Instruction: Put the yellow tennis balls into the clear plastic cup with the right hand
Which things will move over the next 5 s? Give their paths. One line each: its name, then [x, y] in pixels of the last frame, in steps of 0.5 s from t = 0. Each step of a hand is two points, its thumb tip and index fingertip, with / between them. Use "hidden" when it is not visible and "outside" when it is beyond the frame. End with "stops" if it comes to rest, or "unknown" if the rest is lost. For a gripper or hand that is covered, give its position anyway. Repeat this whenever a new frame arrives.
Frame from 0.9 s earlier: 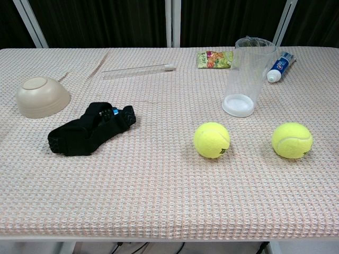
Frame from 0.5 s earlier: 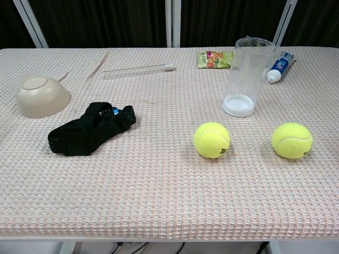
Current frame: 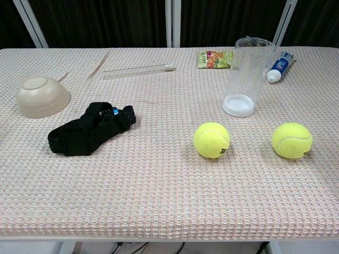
yellow tennis ball: [292, 140] [292, 140] [292, 140] [300, 113] [306, 18] [273, 21] [253, 67] [240, 95] stops
right hand: outside [331, 158]/[288, 104] [300, 161]/[261, 111] [297, 134]/[275, 109] [296, 42]/[281, 8] [267, 36]/[254, 0] [261, 49]/[238, 0] [252, 75]/[215, 8] [248, 136]/[197, 73] [232, 162]/[186, 107] [224, 160]/[200, 134]

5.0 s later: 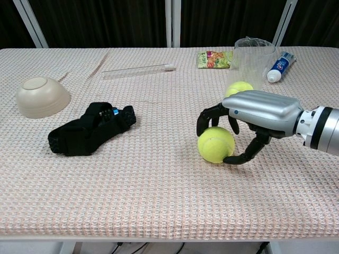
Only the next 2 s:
yellow tennis ball: [216, 144] [212, 95] [262, 29] [257, 40] [248, 65]
right hand: [224, 160]/[200, 134] [219, 114]/[195, 79] [263, 48]/[244, 13] [270, 44]/[248, 0] outside

